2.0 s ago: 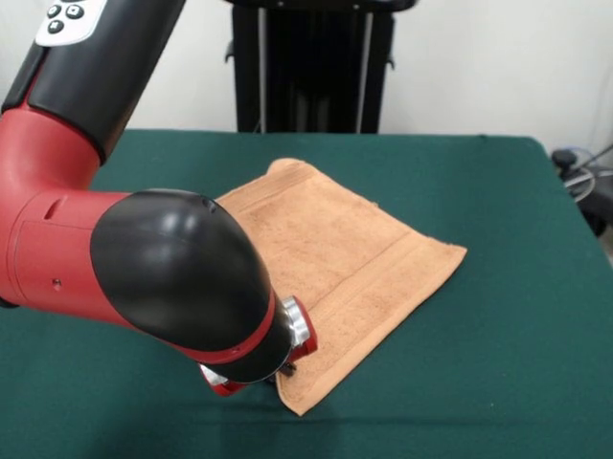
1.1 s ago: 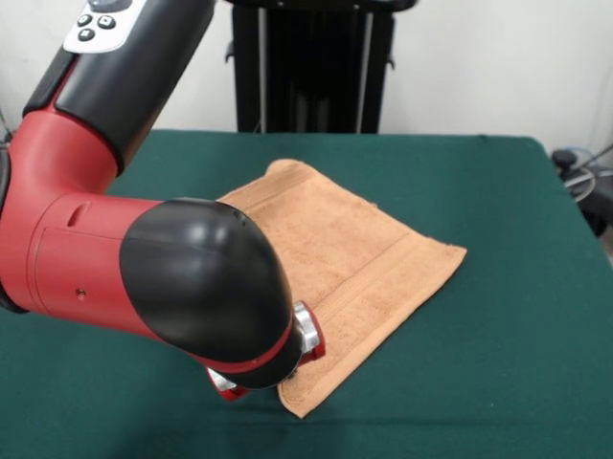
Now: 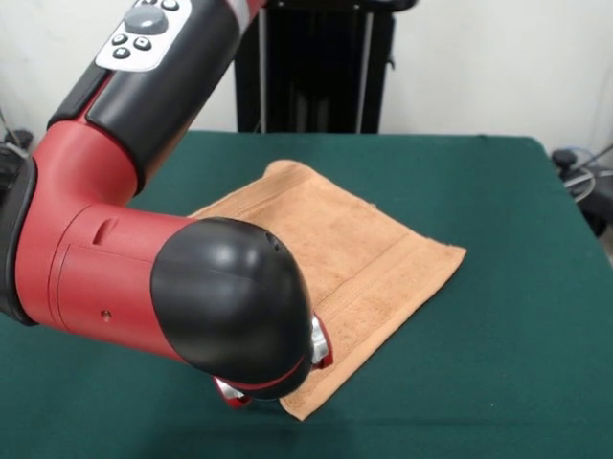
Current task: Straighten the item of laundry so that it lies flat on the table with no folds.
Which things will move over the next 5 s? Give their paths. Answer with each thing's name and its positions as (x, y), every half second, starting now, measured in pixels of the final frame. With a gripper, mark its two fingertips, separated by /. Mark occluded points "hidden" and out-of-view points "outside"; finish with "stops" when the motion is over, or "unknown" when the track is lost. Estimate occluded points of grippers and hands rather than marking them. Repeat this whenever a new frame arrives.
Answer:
orange towel: (291, 273) (291, 273) (291, 275) (290, 276) (290, 278) (290, 280) (290, 284) (290, 288) (290, 291) (290, 295) (291, 299)
gripper: (285, 380)/(285, 380) (285, 381)/(285, 381) (286, 383)/(286, 383) (287, 384)/(287, 384) (287, 386)/(287, 386) (288, 387)/(288, 387) (290, 393)/(290, 393) (292, 399)/(292, 399) (294, 405)/(294, 405) (298, 410)/(298, 410) (302, 418)/(302, 418)

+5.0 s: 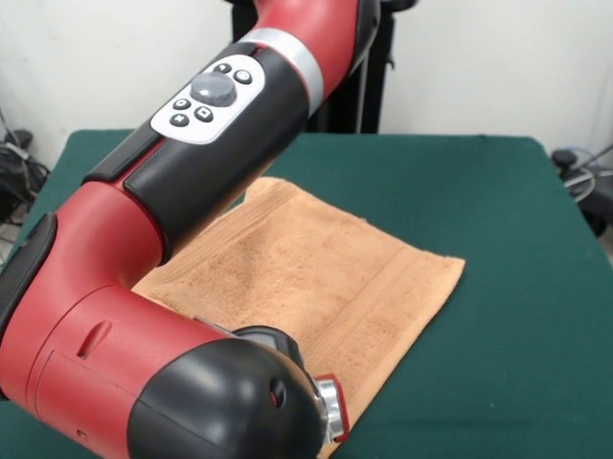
gripper: (302, 418)/(302, 418) (305, 422)/(305, 422) (307, 426)/(307, 426) (332, 427)/(309, 434) (348, 431)/(308, 444) (349, 433)/(308, 446) (351, 435)/(310, 448) (363, 451)/outside (375, 454)/outside (384, 451)/outside (398, 397)/(351, 426)

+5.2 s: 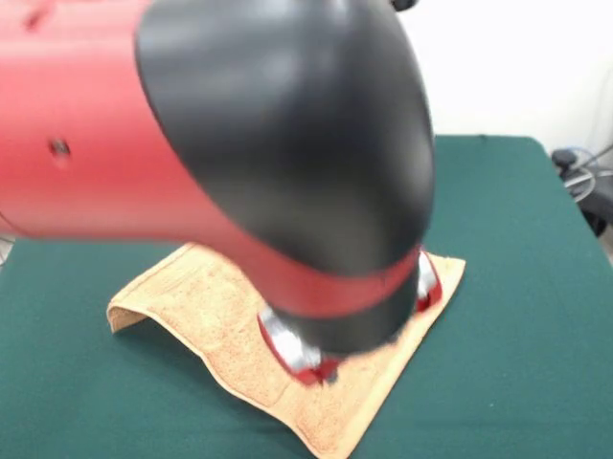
gripper: (394, 358)/(349, 390) (350, 256)/(309, 293) (328, 206)/(292, 242) (327, 170)/(295, 205) (313, 177)/(282, 211) (292, 200)/(259, 232) (275, 210)/(242, 241) (265, 221)/(231, 251) (257, 234)/(222, 263) (237, 240)/(202, 269) (211, 244)/(175, 272)

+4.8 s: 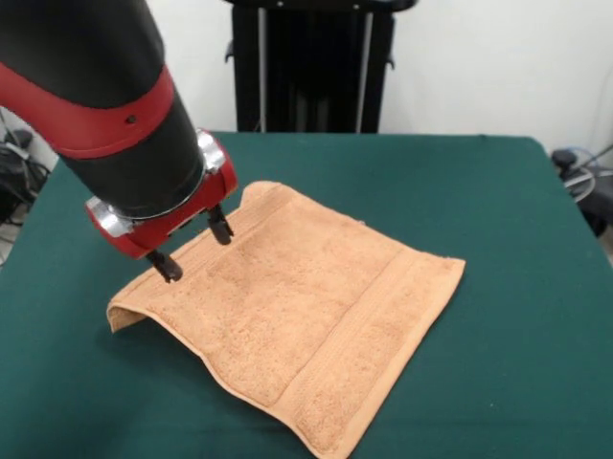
gripper: (229, 241)/(194, 270) (205, 245)/(168, 273) (182, 254)/(143, 281) (164, 264)/(125, 291) (165, 284)/(128, 310) (189, 295)/(154, 321) (205, 299)/(172, 326) (216, 308)/(185, 335) (220, 311)/(191, 339) (219, 317)/(191, 346) (211, 320)/(183, 350)

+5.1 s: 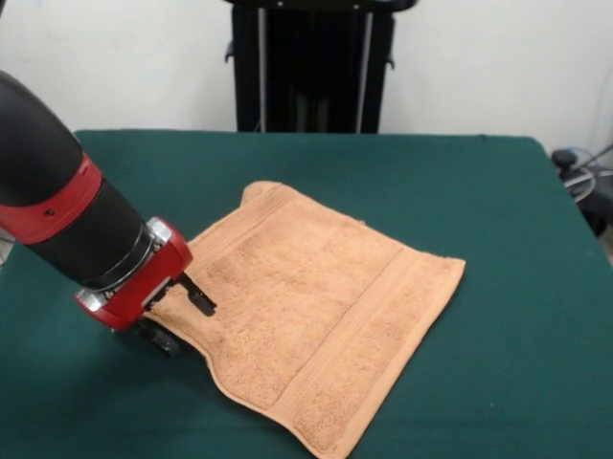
orange towel: (294, 305) (294, 305) (294, 305) (294, 305) (294, 305) (293, 305) (291, 305) (288, 304) (288, 304) (285, 303) (275, 300)
gripper: (211, 315)/(184, 345) (202, 299)/(177, 330) (199, 301)/(175, 330) (201, 302)/(177, 331) (196, 298)/(173, 328) (190, 291)/(169, 322) (179, 280)/(159, 310) (171, 274)/(151, 304) (171, 273)/(151, 303) (166, 271)/(146, 301) (128, 239)/(107, 268)

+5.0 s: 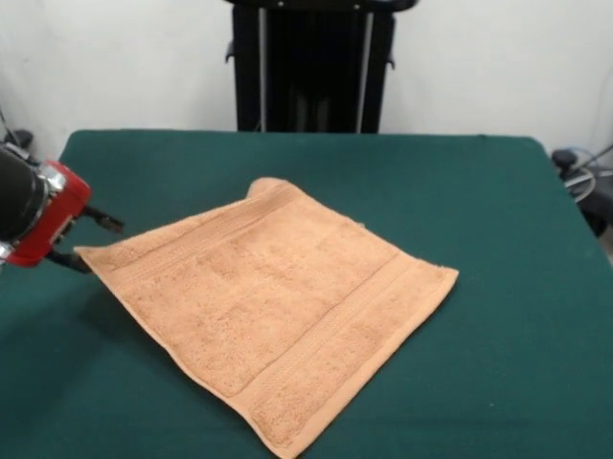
gripper: (128, 239)/(107, 268) (74, 192)/(50, 221) (63, 162)/(39, 189) (74, 149)/(48, 175) (92, 143)/(62, 166) (118, 120)/(89, 143) (128, 125)/(95, 143) (163, 136)/(132, 151) (211, 141)/(182, 154) (229, 142)/(199, 153) (211, 144)/(179, 154)

